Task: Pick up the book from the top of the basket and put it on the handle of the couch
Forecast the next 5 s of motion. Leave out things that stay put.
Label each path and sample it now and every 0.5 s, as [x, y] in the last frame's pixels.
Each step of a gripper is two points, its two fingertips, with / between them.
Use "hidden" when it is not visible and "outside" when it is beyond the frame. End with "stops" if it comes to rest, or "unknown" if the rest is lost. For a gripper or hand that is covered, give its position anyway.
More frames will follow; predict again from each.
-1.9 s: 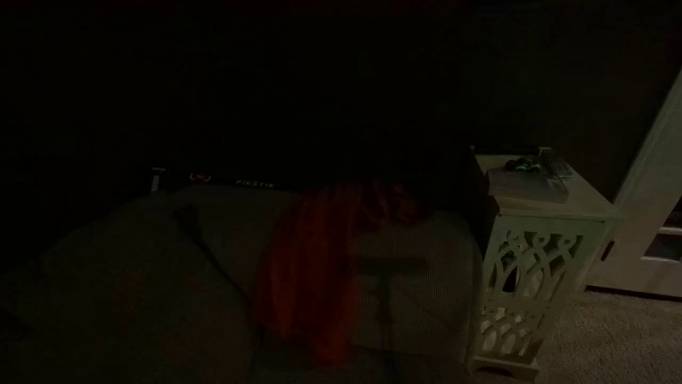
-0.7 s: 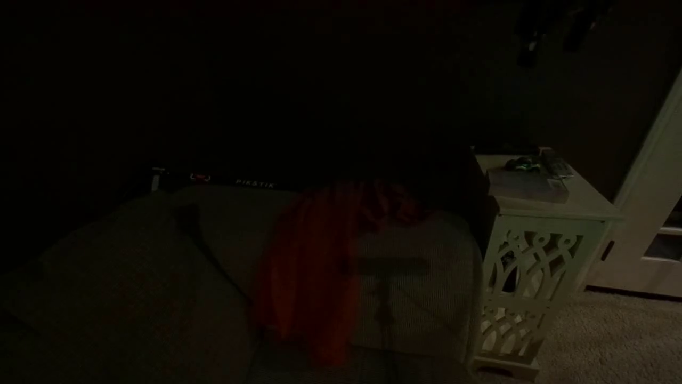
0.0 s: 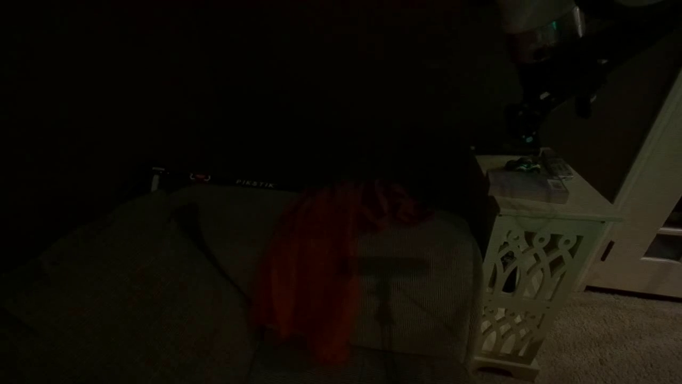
gripper: [582, 116]/[535, 144] [585, 117]/[534, 144] [558, 143]/[515, 171] [549, 142]/[514, 173] [550, 146]/[517, 176] [523, 166]/[498, 194] [516, 162]/[495, 193] [509, 167]/[488, 196] [502, 168]/[480, 193] [504, 174]/[483, 199] [505, 174]/[490, 191]

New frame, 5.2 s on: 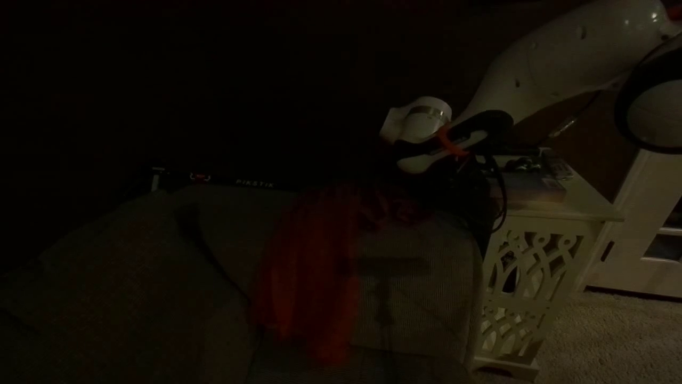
paperback book: [526, 186] [522, 186] [511, 164] [511, 155] [518, 155] [525, 155] [509, 157] [487, 159] [460, 155] [419, 143] [376, 130]
gripper: [501, 176]/[490, 188] [494, 174]/[487, 182] [484, 153]/[475, 161] [480, 118]/[471, 126] [486, 122]/[477, 127] [510, 136]/[501, 139] [497, 140]/[488, 140] [482, 143]/[473, 139] [456, 139]/[447, 133] [429, 131]/[421, 124] [386, 112]/[381, 103]

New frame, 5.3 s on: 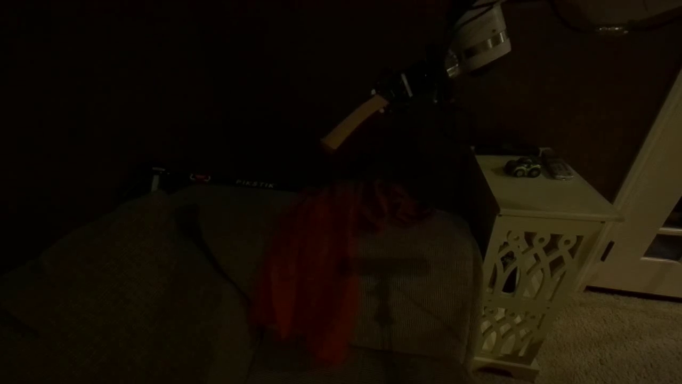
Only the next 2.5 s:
paperback book: [353, 123] [347, 141] [342, 159] [339, 175] [341, 185] [343, 196]
gripper: [371, 114]/[366, 104] [368, 113]/[364, 103] [351, 125]/[347, 116] [349, 162]/[344, 155] [347, 168]/[340, 163] [369, 174]/[355, 171]

